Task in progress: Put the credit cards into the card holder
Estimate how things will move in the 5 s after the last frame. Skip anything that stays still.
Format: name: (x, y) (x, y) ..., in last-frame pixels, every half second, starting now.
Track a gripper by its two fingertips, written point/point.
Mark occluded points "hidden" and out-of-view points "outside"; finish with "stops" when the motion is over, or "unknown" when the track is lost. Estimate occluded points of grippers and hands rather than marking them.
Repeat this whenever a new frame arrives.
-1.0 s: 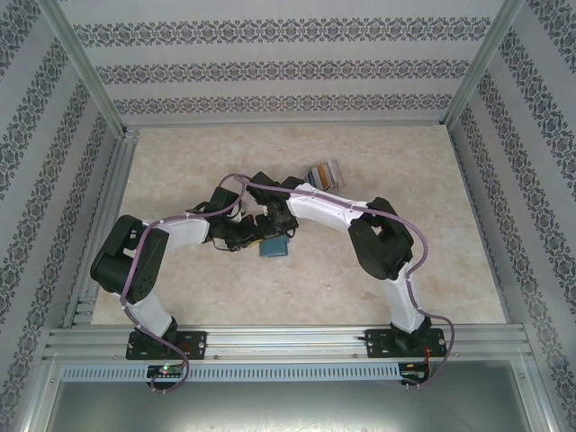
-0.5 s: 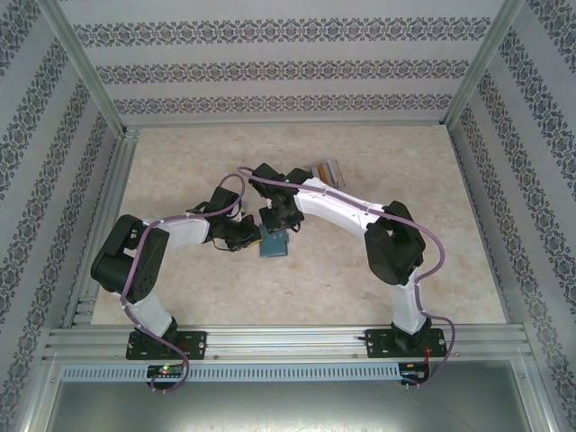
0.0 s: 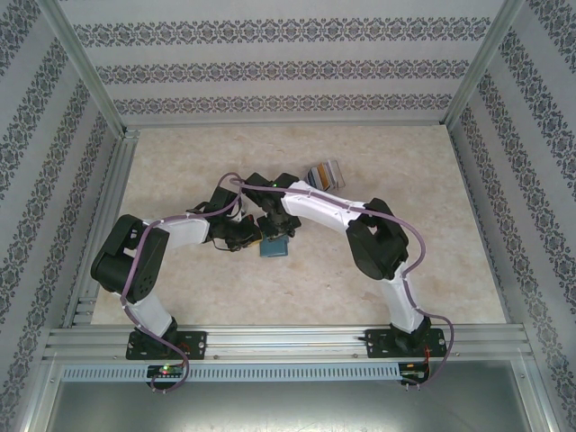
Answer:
robot's left gripper: (261, 239)/(262, 239) (262, 240)/(262, 239) (262, 239)/(262, 239) (263, 239)/(264, 238) (264, 239)/(264, 238) (264, 239)/(265, 238) (264, 238)/(265, 238) (250, 228)/(257, 225) (181, 204)/(210, 195) (141, 229)/(173, 217) (149, 218)/(180, 210)
robot's right gripper: (276, 237)/(283, 235) (279, 235)/(284, 233) (283, 234)/(283, 234) (275, 232)/(275, 232) (276, 234)/(277, 234) (277, 234)/(277, 234) (277, 236)/(277, 235) (272, 229)/(284, 225) (324, 203)/(342, 199) (395, 206)/(427, 216) (388, 207)/(420, 212)

